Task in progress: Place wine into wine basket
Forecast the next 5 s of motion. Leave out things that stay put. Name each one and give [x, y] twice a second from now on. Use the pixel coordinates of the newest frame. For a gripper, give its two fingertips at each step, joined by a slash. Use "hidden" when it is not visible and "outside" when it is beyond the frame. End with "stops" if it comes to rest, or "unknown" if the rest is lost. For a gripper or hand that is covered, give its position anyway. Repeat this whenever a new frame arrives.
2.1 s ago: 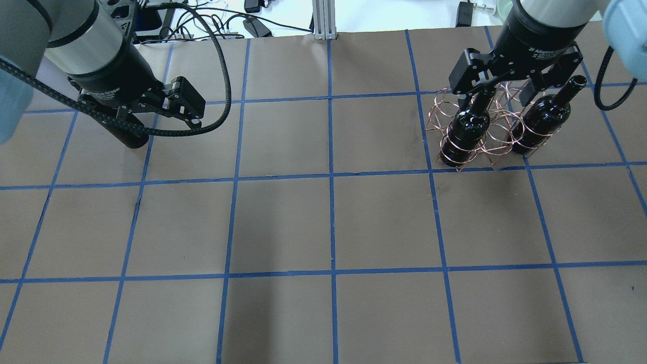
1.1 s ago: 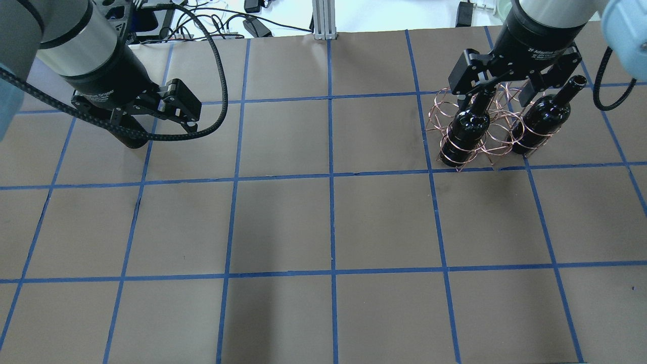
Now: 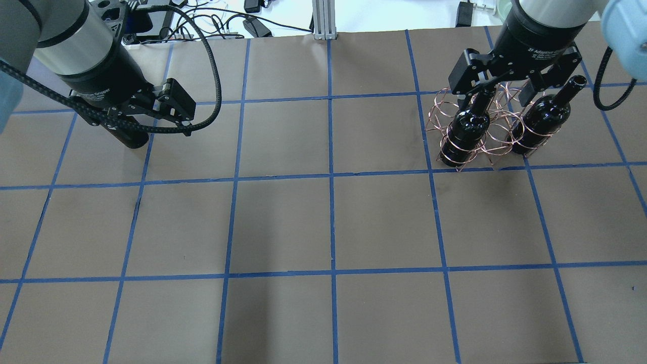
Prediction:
dark wine bottle: [111, 113] [111, 113] [111, 113] [111, 113] [111, 113] [111, 113] [111, 113] [111, 113] [111, 113] [112, 109] [131, 106]
robot's left gripper: [135, 135]/[188, 132] [133, 134]/[186, 131] [120, 125]/[173, 121] [69, 91]/[119, 89] [32, 73]/[77, 73] [45, 69]/[85, 69] [60, 78]/[96, 77] [72, 85]/[96, 84] [78, 89]/[93, 89] [74, 84]/[88, 84] [95, 70]/[110, 70]

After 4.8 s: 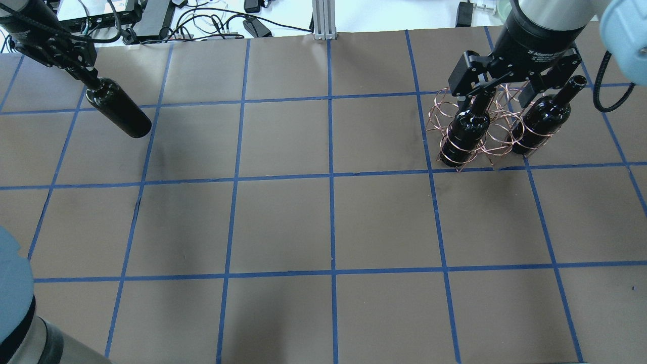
dark wine bottle: [114, 103] [165, 110] [232, 137] [288, 174] [300, 184] [305, 190] [306, 193] stops
robot's left gripper: [80, 75]/[95, 75] [135, 80]/[151, 78] [212, 112]/[228, 111] [272, 150]/[289, 149] [289, 164]/[306, 164] [291, 168]/[307, 168] [291, 169]/[307, 169] [282, 166]/[314, 165] [243, 139]/[290, 135] [163, 101]/[212, 93] [89, 100]/[140, 93]
robot's right gripper: [463, 107]/[520, 103] [463, 107]/[520, 103] [463, 107]/[520, 103] [463, 107]/[520, 103] [463, 107]/[521, 103] [464, 107]/[521, 103] [462, 105]/[519, 101] [463, 98]/[519, 91] [457, 97]/[515, 96] [381, 114]/[438, 117] [300, 143]/[352, 142]

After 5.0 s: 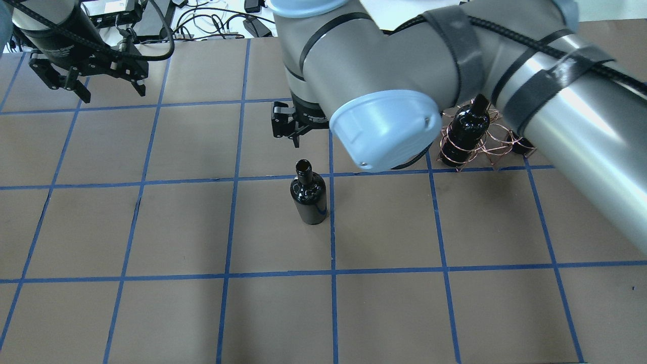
dark wine bottle: [308, 194] [308, 194] [308, 194] [308, 194] [308, 194] [308, 194] [308, 194] [314, 192] [385, 173] [456, 154] [523, 135]
robot's left gripper: [91, 99]/[142, 93] [77, 111]/[127, 105] [73, 113]/[123, 107] [73, 114]/[123, 108] [75, 117]/[125, 111] [77, 115]/[127, 109] [77, 117]/[128, 111] [78, 119]/[128, 113] [78, 125]/[128, 119] [79, 122]/[129, 116] [86, 106]/[137, 100]
robot's right gripper: [302, 142]/[354, 141] [288, 160]/[336, 158] [283, 178]/[329, 174] [290, 178]/[325, 175] [293, 175]/[325, 172] [295, 175]/[325, 173] [295, 180]/[318, 178] [298, 180]/[313, 179] [330, 152]/[347, 152] [441, 132]/[462, 131] [541, 111]/[563, 108]

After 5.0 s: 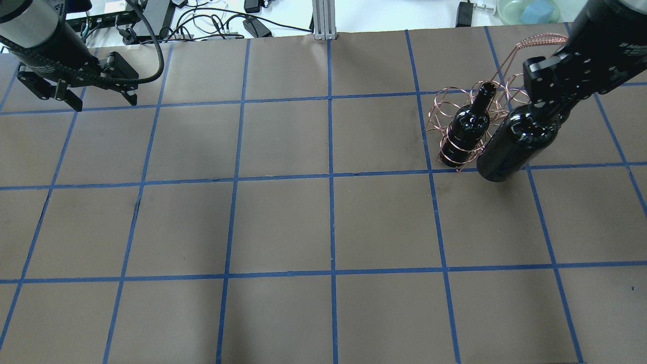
dark wine bottle: [523, 136] [537, 116] [552, 96] [545, 89] [533, 86] [528, 88] [527, 90] [524, 95] [522, 100] [520, 104] [516, 110]
robot's left gripper: [84, 107]/[135, 101] [123, 110]/[174, 105] [130, 124]/[181, 120] [130, 135]/[182, 131] [132, 139]/[183, 136] stops
robot's right gripper: [537, 112]/[560, 109] [587, 97]/[609, 92] [586, 63]/[606, 59] [572, 56]/[591, 52] [556, 54]/[574, 50] [549, 57]/[566, 53] [548, 60]/[565, 56] [545, 65]/[562, 62] [542, 67]/[559, 64] [535, 75]/[551, 72] [530, 86]/[544, 82]

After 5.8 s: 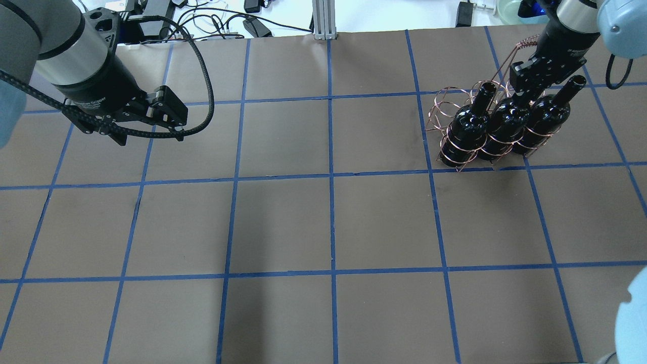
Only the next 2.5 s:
robot's right gripper: [520, 99]/[534, 96] [521, 91]/[544, 86] [520, 65]/[569, 56] [455, 71]/[511, 66] [442, 86]/[497, 81] [444, 86]/[500, 81]

